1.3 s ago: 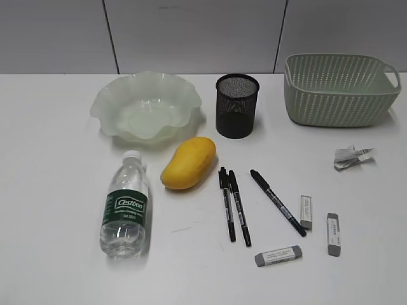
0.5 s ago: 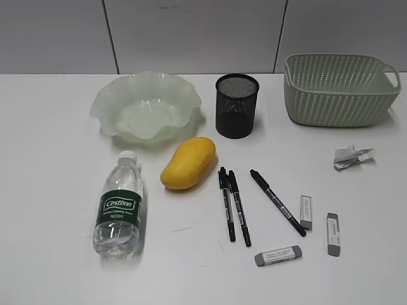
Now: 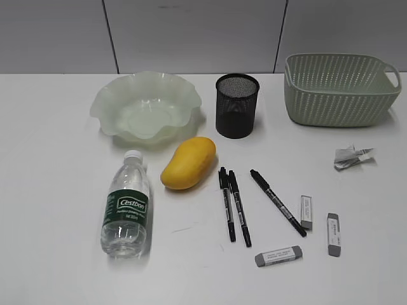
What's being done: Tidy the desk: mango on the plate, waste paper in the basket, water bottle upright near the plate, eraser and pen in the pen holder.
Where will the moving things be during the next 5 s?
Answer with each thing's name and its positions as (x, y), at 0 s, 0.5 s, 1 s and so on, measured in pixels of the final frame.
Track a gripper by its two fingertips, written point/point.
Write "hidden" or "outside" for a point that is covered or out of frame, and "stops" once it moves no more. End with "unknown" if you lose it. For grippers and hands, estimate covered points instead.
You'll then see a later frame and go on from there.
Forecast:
yellow mango: (189, 163) (189, 163) (189, 163) (189, 163) (174, 145) (159, 126) (150, 114) stops
crumpled waste paper: (353, 158) (353, 158) (353, 158) (353, 158) (353, 158) (353, 158) (353, 158) (353, 158) (353, 158) (353, 158) (339, 153)
robot's left gripper: outside outside/(23, 121) (175, 129)/(204, 151) (171, 151)/(199, 172) (177, 127)/(202, 144) (123, 91)/(148, 101) (118, 87)/(148, 98) outside outside stops
robot's right gripper: outside outside outside outside outside outside outside outside outside (376, 135)/outside (340, 156)/(364, 160)

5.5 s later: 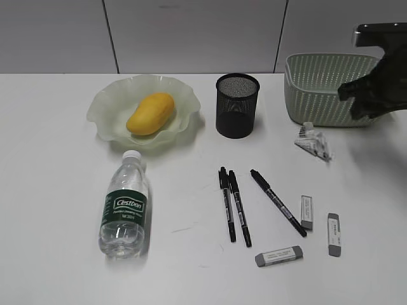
crumpled waste paper: (314, 142) (312, 141) (334, 84) (350, 53) (335, 94) (328, 93) stops
water bottle with green label: (125, 206) (125, 206) (125, 206) (125, 206) (125, 206) (125, 206) (125, 206) (125, 206) (122, 193) (116, 133) (125, 125)
robot's left gripper: outside outside outside outside outside outside (11, 125)/(42, 130) (106, 159)/(144, 162) (118, 178)/(144, 179) (117, 88)/(141, 96) (127, 87)/(148, 99)
robot's right gripper: (360, 113)/(372, 112) (314, 141)/(344, 140) (310, 117)/(312, 117) (349, 53)/(381, 48) outside outside stops

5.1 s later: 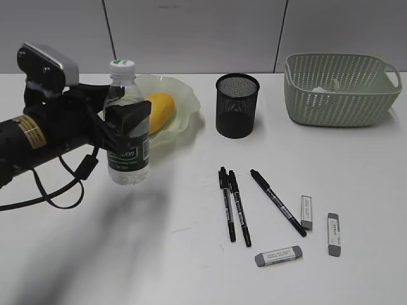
water bottle with green label: (127, 125) (121, 146) (120, 157) (114, 164) (111, 166) stops
black marker pen: (278, 203) (278, 203) (278, 203) (278, 203) (278, 203) (278, 203) (278, 203) (278, 200) (271, 132) (264, 64) (254, 56)
robot's left gripper: (126, 92)/(147, 104) (117, 118)/(138, 131) (120, 128)/(140, 142) (114, 119)/(140, 138) (43, 71)/(76, 84) outside stops
robot's right gripper: outside outside outside outside outside outside outside (304, 161)/(328, 154) (257, 186)/(276, 179) (250, 137)/(257, 135) (253, 4)/(260, 2)

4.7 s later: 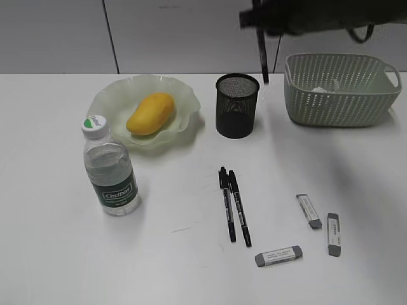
black marker pen: (261, 39) (250, 66) (239, 93) (239, 93) (240, 94) (240, 94) (240, 94) (240, 94) (240, 94) (240, 94) hidden
black marker pen: (227, 204) (227, 204) (227, 204) (227, 204) (227, 204) (227, 204) (227, 204) (227, 204) (229, 204) (234, 172) (241, 93)
black marker pen: (240, 208) (240, 208) (240, 208) (240, 208) (240, 208) (240, 208) (240, 208) (240, 208) (240, 205) (242, 200) (244, 200)
robot's left gripper: outside outside outside outside outside (72, 27)/(91, 36) (237, 159)/(260, 168) (216, 180)/(236, 188) (215, 182)/(233, 188) (225, 185)/(229, 187) (273, 2)/(277, 3)
robot's right gripper: (253, 31)/(260, 30) (240, 45)/(246, 43) (236, 35)/(266, 30) (402, 167)/outside outside stops

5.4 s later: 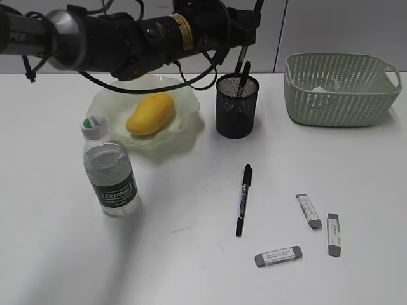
black marker pen: (247, 39) (245, 47) (243, 55) (241, 63) (239, 71) (237, 79) (236, 87) (234, 93) (234, 93) (234, 93) hidden
black marker pen: (244, 200) (244, 200) (244, 200) (244, 200) (244, 200) (244, 200) (244, 200) (244, 200) (244, 200) (248, 200) (232, 196)
robot's left gripper: (253, 20)/(256, 20) (248, 41)/(253, 43) (212, 18)/(228, 21) (66, 13)/(94, 23) outside stops
robot's right gripper: outside outside outside outside outside outside (360, 149)/(386, 142) (251, 160)/(280, 158) (231, 179)/(257, 178) (241, 179)/(249, 178) (215, 148)/(215, 148)

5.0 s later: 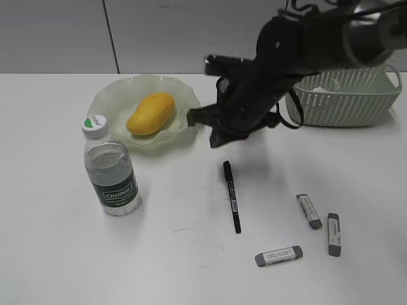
black marker pen: (232, 196) (227, 197) (231, 197) (225, 33) (239, 71) (236, 81) (233, 91) (231, 96) stops
robot's left gripper: outside outside outside outside outside outside outside outside outside (228, 146)/(242, 180) (270, 228)/(282, 268)
robot's right gripper: (215, 148)/(215, 148) (213, 157)/(236, 153) (223, 182)/(228, 181) outside (237, 58)/(245, 57) (239, 24)/(267, 19) (378, 184)/(400, 173) outside stops

